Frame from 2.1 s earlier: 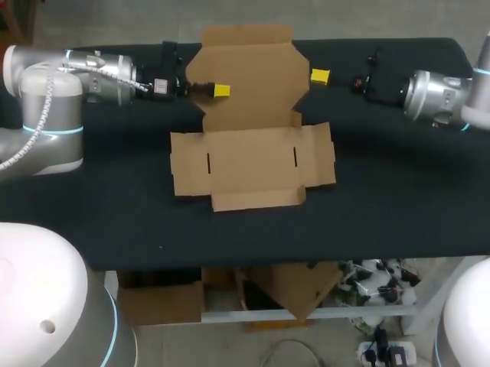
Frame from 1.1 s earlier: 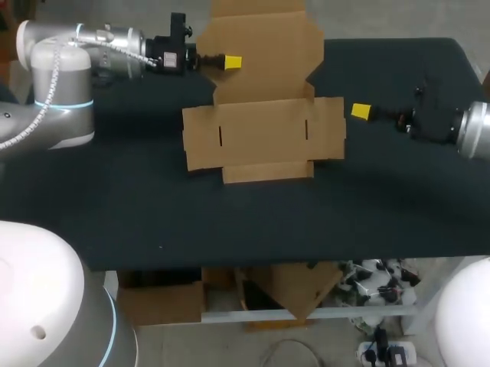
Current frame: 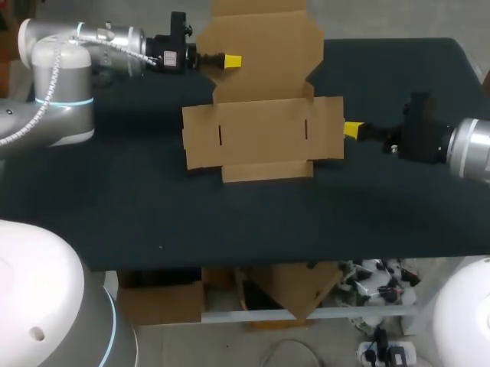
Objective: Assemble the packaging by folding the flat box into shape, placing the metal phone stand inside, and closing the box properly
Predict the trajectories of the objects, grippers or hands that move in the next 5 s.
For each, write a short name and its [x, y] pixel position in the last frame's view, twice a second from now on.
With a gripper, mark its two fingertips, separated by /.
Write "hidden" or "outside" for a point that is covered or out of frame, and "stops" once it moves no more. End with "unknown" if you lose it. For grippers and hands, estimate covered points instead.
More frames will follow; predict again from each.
brown cardboard box: [263, 93] [266, 90] [270, 91] [269, 97] [268, 101] stops
left gripper: [241, 61]/[240, 64] [243, 59]/[242, 62] [248, 62]/[247, 65] [247, 69]/[246, 72] [246, 73]/[245, 76] [245, 75]/[244, 78] stops
right gripper: [344, 128]/[345, 126] [348, 154]/[350, 151] [356, 167]/[358, 164] [349, 176]/[351, 172] [338, 180]/[340, 177] [322, 180]/[323, 176] [308, 179]/[309, 176] [295, 180]/[296, 177] [281, 180]/[281, 176] [267, 180]/[268, 176] [262, 181]/[264, 178]

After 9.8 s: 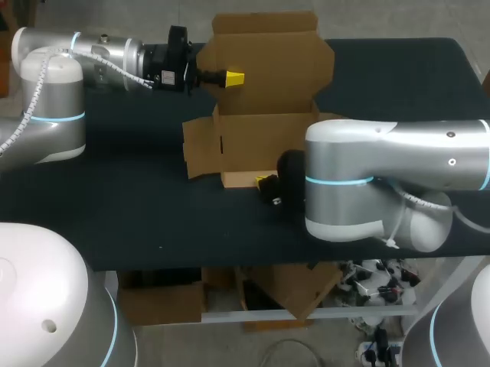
brown cardboard box: [266, 103] [266, 106] [267, 112] [268, 118] [269, 122] [269, 125] [269, 128] stops
left gripper: [244, 78]/[243, 80] [244, 82]/[243, 84] [245, 92]/[244, 94] [247, 103]/[246, 105] [247, 112]/[246, 113] [247, 118]/[246, 119] [247, 124]/[246, 125] [247, 125]/[246, 127] stops

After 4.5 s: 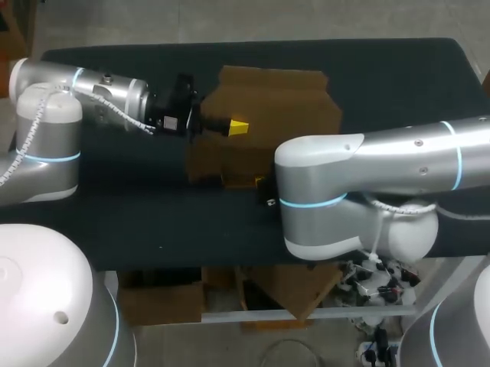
right gripper: [255, 183]/[256, 178] [255, 182]/[256, 178] [255, 182]/[256, 178] [257, 183]/[259, 179] [264, 187]/[265, 183] [272, 193]/[273, 188] [287, 198]/[287, 193] [306, 200]/[307, 195] [327, 204]/[328, 199] [347, 207]/[349, 201] [367, 205]/[374, 191]

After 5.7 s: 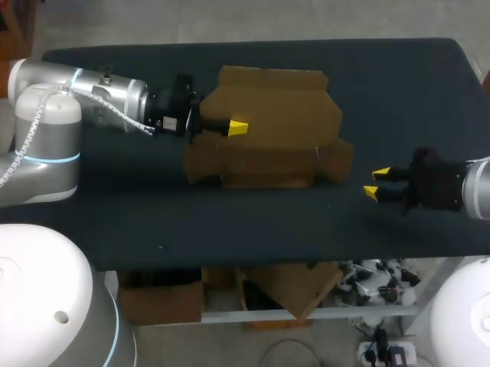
brown cardboard box: [270, 131] [270, 131] [270, 131] [270, 131] [268, 130] [267, 129] [268, 125] [268, 122] stops
red and black hockey stick: hidden hidden hidden [175, 252] [185, 236] [185, 233] [183, 228] [183, 223] [182, 218] [177, 231] [171, 244]
right gripper: [364, 189]/[373, 174] [349, 175]/[356, 161] [337, 167]/[343, 157] [333, 165]/[336, 162] [331, 167]/[333, 164] [327, 168]/[329, 166] [320, 169]/[326, 163] [313, 170]/[323, 160] [313, 171]/[323, 161] [317, 174]/[328, 163] [321, 177]/[332, 166]

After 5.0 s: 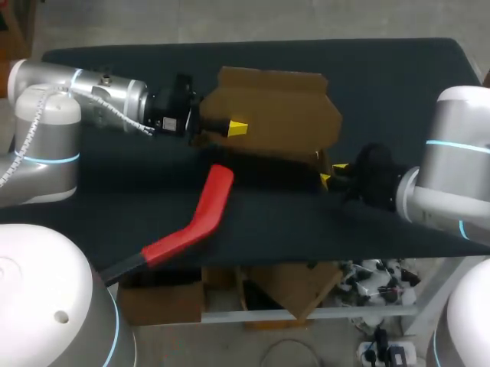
brown cardboard box: [269, 120] [269, 120] [269, 119] [269, 119] [269, 119] [269, 119] [269, 119] [268, 115] [269, 109] [270, 112] [271, 114]
red and black hockey stick: [171, 244] [140, 244] [121, 245] hidden hidden hidden hidden hidden hidden hidden hidden
left gripper: [247, 129]/[247, 130] [247, 130]/[247, 130] [247, 130]/[247, 131] [247, 130]/[247, 131] [247, 130]/[247, 131] [247, 130]/[247, 131] [247, 130]/[247, 131] [245, 124]/[244, 125] [245, 117]/[244, 118] [246, 113]/[246, 114] [248, 109]/[247, 111]
right gripper: [321, 177]/[332, 166] [333, 181]/[346, 171] [345, 184]/[360, 171] [357, 182]/[374, 166] [366, 182]/[384, 161] [371, 184]/[391, 156] [371, 183]/[391, 155] [372, 188]/[391, 158] [378, 191]/[396, 159] stops

